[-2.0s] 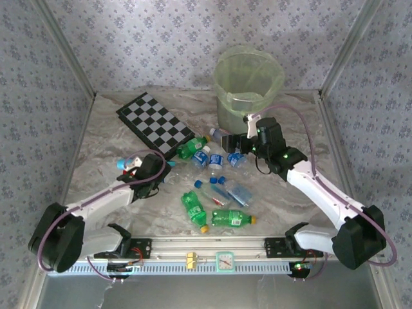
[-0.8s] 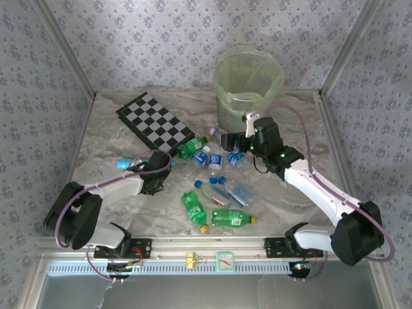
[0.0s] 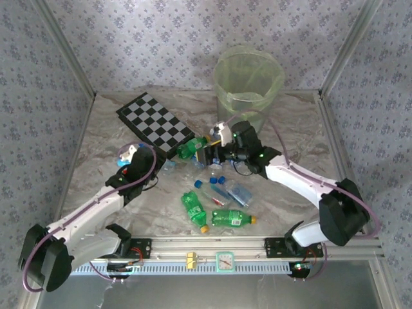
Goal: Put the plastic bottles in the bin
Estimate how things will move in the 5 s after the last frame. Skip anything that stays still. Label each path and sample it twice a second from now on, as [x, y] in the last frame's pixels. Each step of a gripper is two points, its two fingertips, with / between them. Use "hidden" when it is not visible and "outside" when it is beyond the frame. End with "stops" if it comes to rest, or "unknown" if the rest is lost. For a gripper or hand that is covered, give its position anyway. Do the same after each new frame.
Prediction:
blue-label water bottle with blue cap: [158, 159] [169, 147] [173, 146] [178, 145] [198, 135] [231, 76] [248, 67] [248, 84] [247, 95] stops
robot's left gripper: [155, 162]/[161, 152] [169, 149]/[174, 141] [175, 149]/[179, 141] [173, 153]/[181, 139] [146, 150]/[156, 134] [151, 165]/[164, 150] [162, 161]/[179, 150] [170, 163]/[190, 156] [174, 169]/[195, 164] [181, 193]/[203, 194] [179, 208]/[202, 208]
robot's right gripper: [197, 153]/[212, 146] [176, 166]/[187, 158] [174, 164]/[184, 157] [177, 161]/[184, 156] [195, 150]/[204, 146] [225, 98]/[237, 92] [243, 83]/[257, 80] [245, 89]/[262, 87] [242, 84]/[267, 80] [248, 123]/[273, 121] [246, 137]/[269, 138]

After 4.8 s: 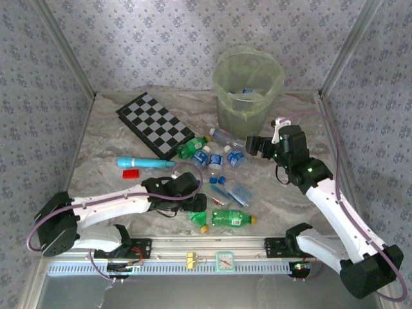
green bottle with yellow cap: [195, 211] [188, 215] [181, 214] [177, 190] [173, 154] [175, 151] [176, 153] [175, 153] [202, 128] [237, 80] [255, 64]
robot's left gripper: [179, 204]/[202, 204] [176, 210]/[200, 211] [173, 210]/[188, 210] [171, 180]/[184, 176] [164, 147]/[172, 139] [171, 145]/[177, 137] [172, 150]/[178, 142] [168, 153]/[179, 138] [138, 150]/[151, 134] [151, 165]/[166, 151] [162, 164]/[181, 154]
robot's right gripper: [251, 139]/[274, 139] [242, 137]/[265, 138] [237, 138]/[260, 137] [221, 143]/[241, 138] [193, 157]/[209, 148] [174, 164]/[187, 154] [174, 162]/[183, 157] [174, 161]/[183, 156] [198, 140]/[208, 135] [236, 83]/[250, 79] [249, 69]/[263, 68]

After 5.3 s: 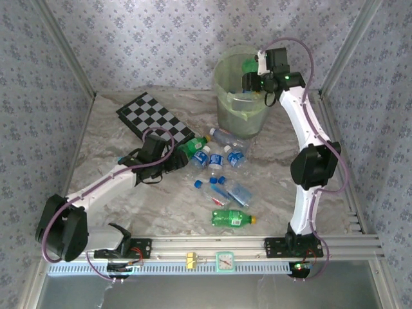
green bottle with yellow cap: [252, 74] [243, 97] stops
blue-label water bottle with white cap: [198, 162] [198, 162] [198, 162] [198, 162] [198, 163] [197, 158] [197, 149] [201, 148] [202, 147] [203, 146] [214, 137]
robot's left gripper: [164, 168]/[184, 160] [170, 166]/[190, 160] [182, 159]/[202, 158] [185, 165]/[204, 167] [188, 170]/[201, 172] [187, 169]/[198, 171] [193, 155]/[204, 157] [199, 158]/[209, 161] [198, 154]/[208, 157] [200, 152]/[211, 156] [188, 147]/[207, 152]
robot's right gripper: [247, 82]/[260, 82] [248, 73]/[272, 74] [255, 95]/[280, 95] [244, 138]/[265, 140] [230, 143]/[251, 145] [225, 142]/[246, 143] [209, 140]/[227, 139] [201, 141]/[216, 140] [196, 139]/[206, 137] [194, 139]/[201, 138] [205, 135]/[213, 134]

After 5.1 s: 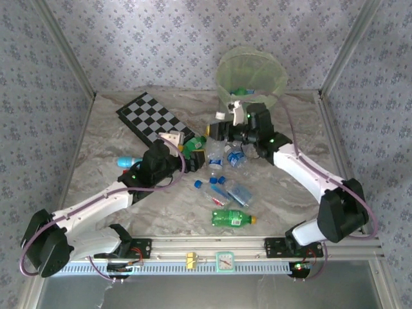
blue-label water bottle with white cap: [217, 135] [238, 85] [247, 69] [242, 83] [237, 88] [231, 88] stops
square clear bottle with blue cap: [236, 191] [236, 191] [236, 191] [236, 191] [236, 191] [236, 191] [236, 191] [236, 191] [236, 192] [236, 189] [237, 179]
clear bottle with red and blue label: [214, 193] [214, 193] [214, 193] [214, 193] [214, 193] [214, 193] [214, 193] [214, 193] [207, 196] stops
robot's left gripper: [183, 148]/[203, 151] [154, 162]/[174, 155] [153, 168]/[173, 159] [154, 168]/[173, 160] [161, 167]/[182, 162] [172, 162]/[193, 159] [172, 160]/[193, 157] [171, 161]/[192, 157] [171, 161]/[192, 157] [169, 160]/[190, 155] [165, 160]/[185, 152]
robot's right gripper: [208, 128]/[218, 127] [233, 72]/[247, 68] [239, 57]/[253, 56] [231, 72]/[253, 70] [238, 63]/[263, 62] [244, 105]/[270, 103] [241, 154]/[263, 154] [230, 182]/[250, 179] [227, 197]/[245, 191] [228, 192]/[240, 187] [229, 181]/[238, 177]

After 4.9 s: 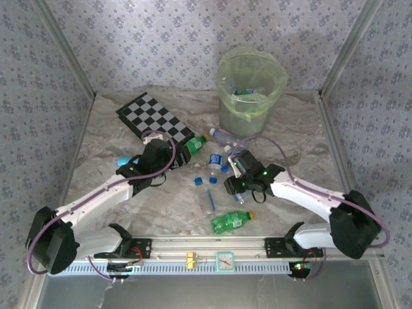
square clear bottle with blue cap: [237, 185] [236, 152] [241, 97] [248, 70] [247, 74] [248, 85] [255, 87] stops
robot's left gripper: [166, 159]/[186, 152] [166, 160]/[186, 151] [171, 155]/[192, 150] [161, 156]/[182, 152] [152, 161]/[174, 156] [154, 160]/[175, 157] [168, 138]/[189, 140] [178, 132]/[197, 137] [182, 141]/[199, 145] [183, 142]/[198, 146] [187, 144]/[202, 148]
robot's right gripper: [229, 185]/[239, 181] [231, 151]/[240, 149] [236, 95]/[245, 94] [247, 58]/[257, 58] [241, 73]/[253, 74] [239, 62]/[261, 64] [252, 93]/[275, 94] [255, 137]/[276, 141] [256, 139]/[277, 146] stops

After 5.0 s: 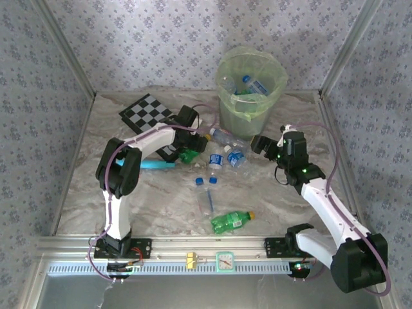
green bottle with yellow cap: [194, 149] [196, 155] [198, 158] [200, 158] [200, 149] [203, 114] [222, 94] [241, 73] [250, 86] [245, 92] [245, 92]
robot's left gripper: [187, 144]/[202, 148] [190, 149]/[204, 154] [190, 155]/[205, 161] [190, 160]/[204, 166] [192, 158]/[203, 162] [188, 118]/[200, 121] [215, 62]/[228, 68] [231, 78]/[241, 84] [226, 74]/[244, 84] [223, 59]/[243, 70] [204, 100]/[224, 109]
robot's right gripper: [256, 140]/[276, 147] [256, 142]/[275, 149] [256, 144]/[274, 151] [255, 144]/[274, 152] [255, 145]/[274, 152] [252, 145]/[270, 151] [247, 147]/[266, 153] [244, 151]/[264, 155] [246, 151]/[266, 154] [245, 152]/[267, 154] [232, 160]/[254, 156]

